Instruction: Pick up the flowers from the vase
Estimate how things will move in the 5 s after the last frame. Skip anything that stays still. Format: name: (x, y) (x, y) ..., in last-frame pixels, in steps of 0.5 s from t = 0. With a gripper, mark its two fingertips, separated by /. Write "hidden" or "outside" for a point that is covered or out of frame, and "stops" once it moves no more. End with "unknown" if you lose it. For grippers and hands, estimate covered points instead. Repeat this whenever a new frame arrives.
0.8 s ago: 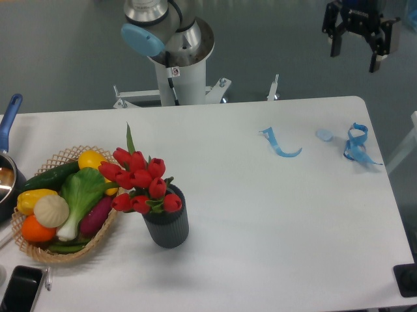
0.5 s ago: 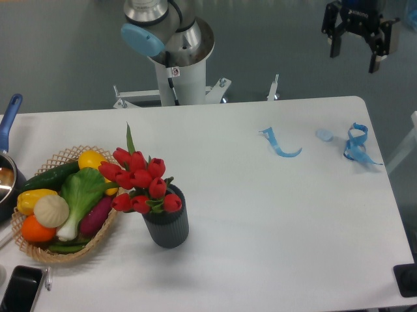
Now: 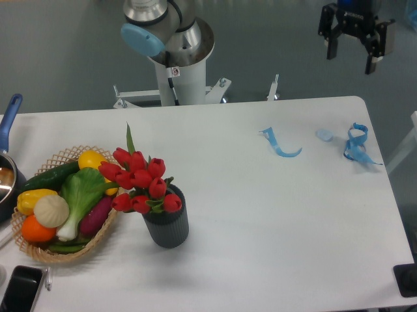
gripper: (367, 70)/(331, 57) (368, 75)/(328, 65) (347, 91)/(305, 81) (312, 116)/(270, 105) (274, 153)/(235, 135) (230, 181)/(196, 158) (200, 189)/(173, 163) (183, 197)/(157, 168) (177, 208)/(150, 179) (170, 211)/(144, 181) (159, 206)/(148, 193)

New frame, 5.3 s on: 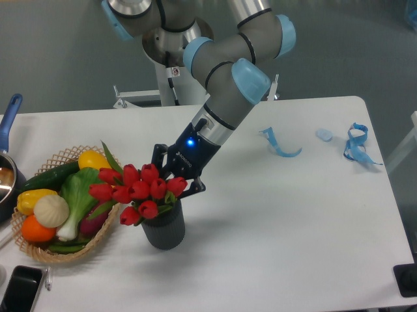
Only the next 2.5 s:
red tulip bouquet: (139, 193) (137, 183) (135, 162) (134, 133) (170, 104) (245, 107)
gripper: (159, 204)/(149, 194) (155, 197)/(145, 186) (154, 182)/(142, 172) (157, 167)/(142, 156) (152, 117)/(133, 106) (304, 146)/(283, 139)

